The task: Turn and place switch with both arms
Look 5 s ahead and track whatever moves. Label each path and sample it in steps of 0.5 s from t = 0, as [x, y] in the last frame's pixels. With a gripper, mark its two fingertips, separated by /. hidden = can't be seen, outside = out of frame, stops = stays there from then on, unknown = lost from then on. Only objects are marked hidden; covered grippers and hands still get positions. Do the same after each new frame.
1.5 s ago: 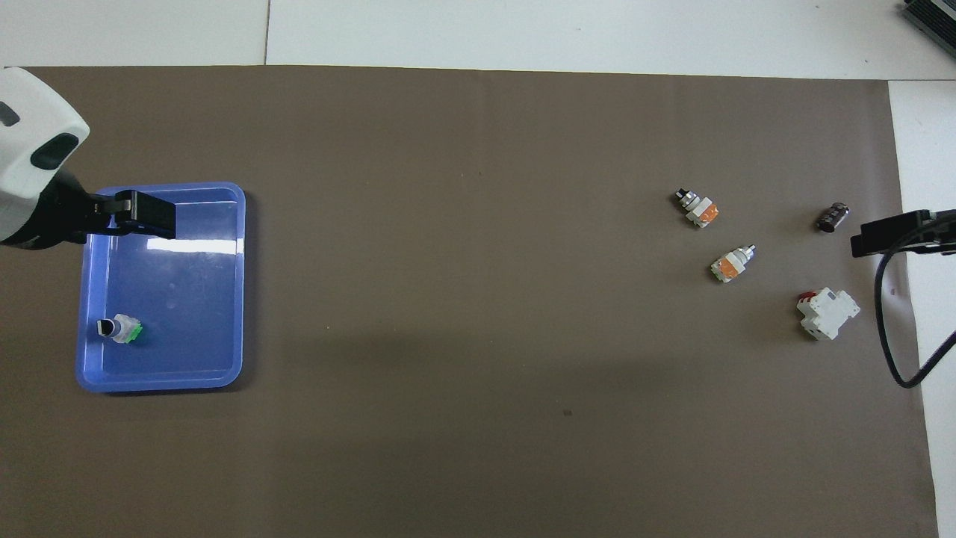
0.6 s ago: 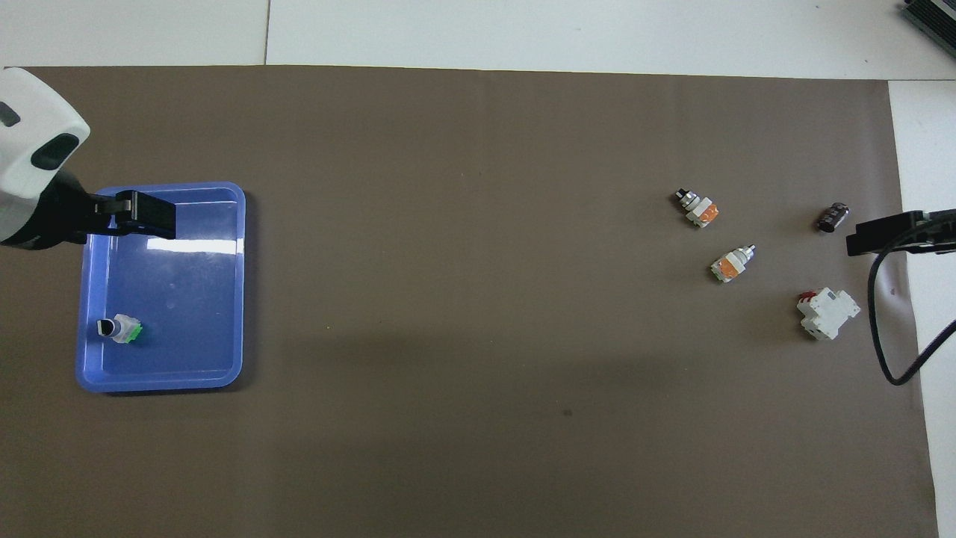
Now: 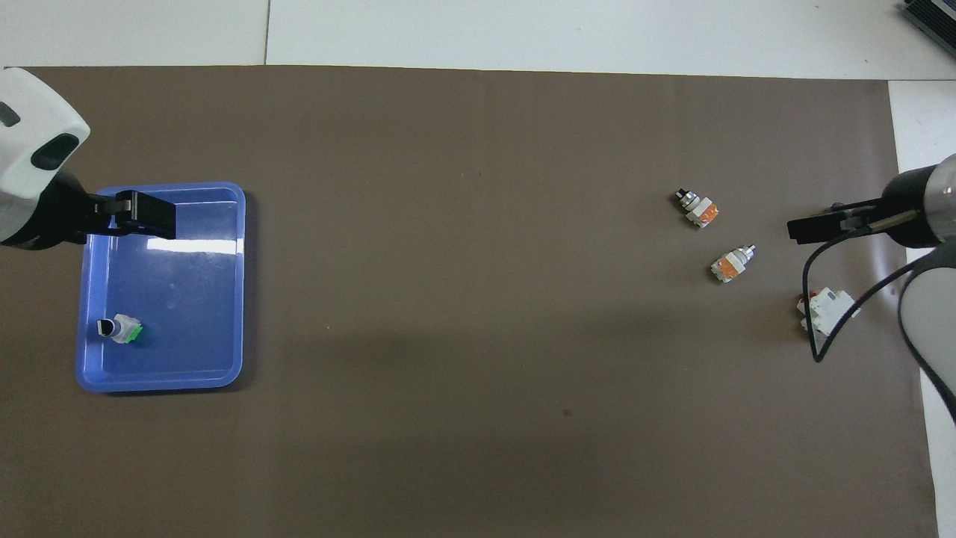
orange and white selector switch with black knob: [698, 208] [698, 208] [698, 208] [698, 208] [698, 208] [693, 206] [676, 184] [557, 193] [461, 195] [417, 197] [415, 199]
robot's left gripper: [167, 229]/[82, 234] [167, 229]/[82, 234] [167, 229]/[82, 234] [167, 229]/[82, 234] [167, 229]/[82, 234] [167, 229]/[82, 234] [167, 229]/[82, 234] [167, 229]/[82, 234] [169, 228]/[85, 233] [180, 209]/[114, 230] [209, 172]/[160, 215]
robot's right gripper: [864, 211]/[795, 227] [762, 186]/[715, 213] [713, 186]/[677, 219] [709, 190]/[676, 224] [711, 195]/[686, 221] [699, 199]/[686, 215] [675, 175]/[666, 197] [559, 180]/[552, 210] [430, 180]/[416, 214] [419, 176]/[402, 215] [416, 180]/[400, 218]

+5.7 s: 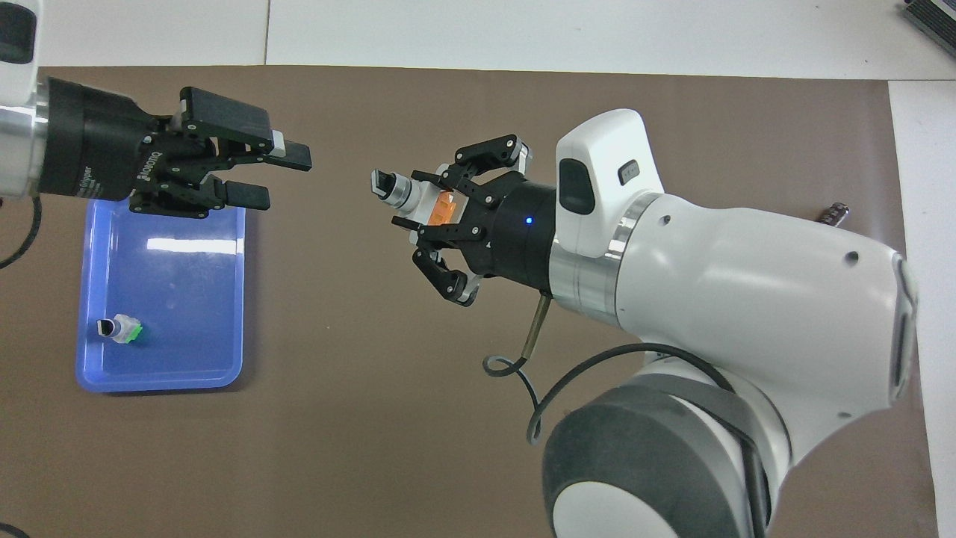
robot's left gripper: [310, 158]/[271, 195] [342, 154]/[308, 185] [371, 162]/[337, 190] [388, 168]/[356, 190] [383, 169]/[355, 187] [377, 165]/[350, 179] [397, 160]/[371, 173] [399, 170]/[380, 179] [393, 178]/[383, 183] [387, 190]/[380, 193] [382, 198]/[376, 202]

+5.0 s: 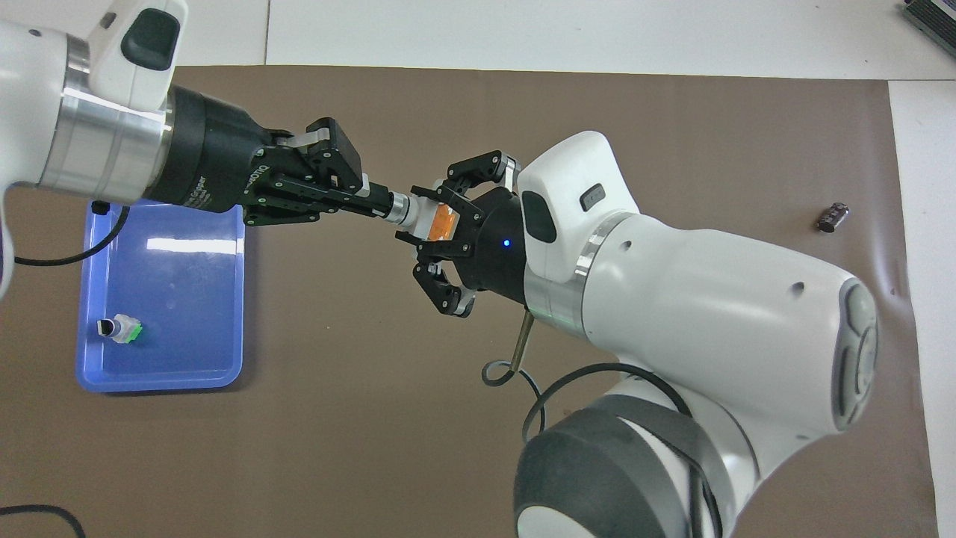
orange and white selector switch with black knob: [415, 214] [415, 214] [415, 214] [413, 215] [412, 215] [407, 220] [359, 233] [294, 248] [207, 280] [184, 291] [180, 297]
robot's left gripper: [382, 198]/[376, 203] [382, 195]/[377, 204] [380, 194]/[377, 204] [375, 197]/[374, 208] [375, 197]/[374, 208] [369, 205]/[368, 215] [355, 208]/[354, 217] [262, 233]/[260, 241] [174, 266]/[170, 272] [161, 276]/[155, 281] [154, 284]/[149, 287]
robot's right gripper: [416, 193]/[403, 231] [418, 192]/[405, 230] [418, 191]/[405, 229] [415, 194]/[402, 232] [415, 194]/[402, 232] [422, 176]/[392, 236] [440, 161]/[396, 246] [576, 129]/[531, 200] [722, 101]/[671, 168] [779, 122]/[714, 174] [800, 133]/[726, 172]

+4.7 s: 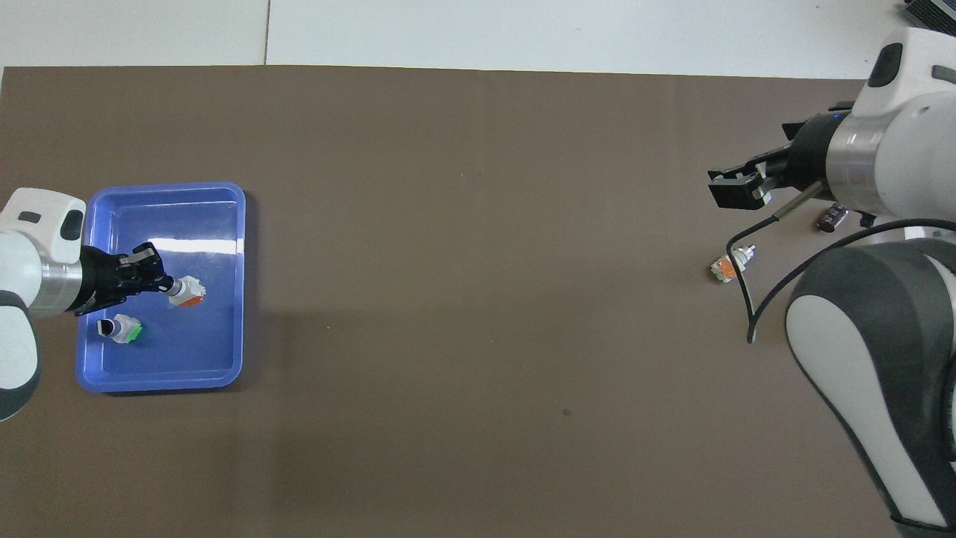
orange and white selector switch with black knob: [184, 291] [176, 302] [170, 308] stops
robot's left gripper: [161, 278]/[155, 282] [156, 290]/[150, 293] [148, 297]/[143, 299] [161, 270]/[115, 286] [203, 248]/[148, 250] [229, 246]/[165, 239] [221, 244]/[150, 241] [141, 228]/[65, 234] [152, 233]/[76, 237] [146, 216]/[71, 225] [176, 236]/[104, 243]
robot's right gripper: [789, 130]/[718, 173] [807, 139]/[732, 173] [866, 157]/[786, 182] outside/[881, 209] outside/[889, 247] outside/[879, 253] [947, 266]/[862, 257] stops

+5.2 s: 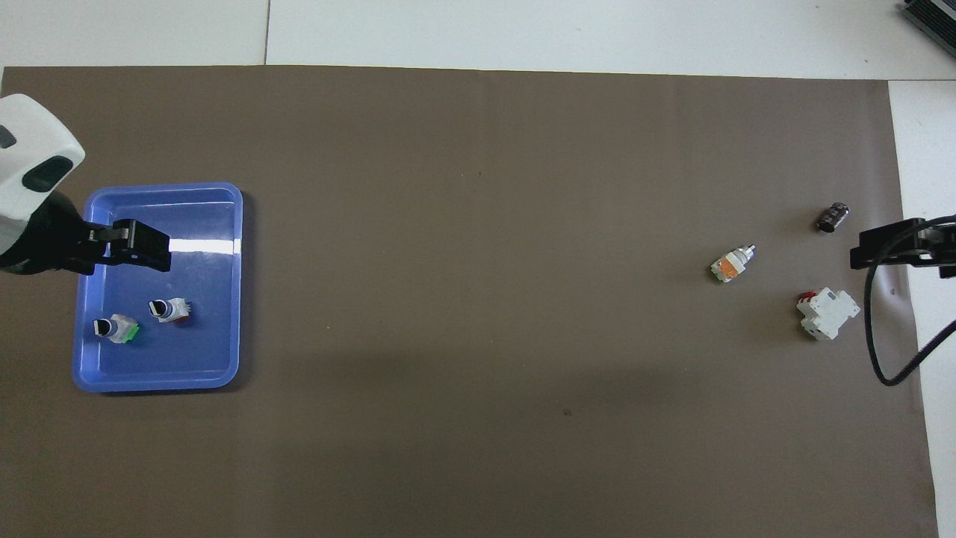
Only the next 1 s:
robot's left gripper: [164, 260]/[92, 264] [124, 263]/[41, 271] [95, 242]/[6, 252]

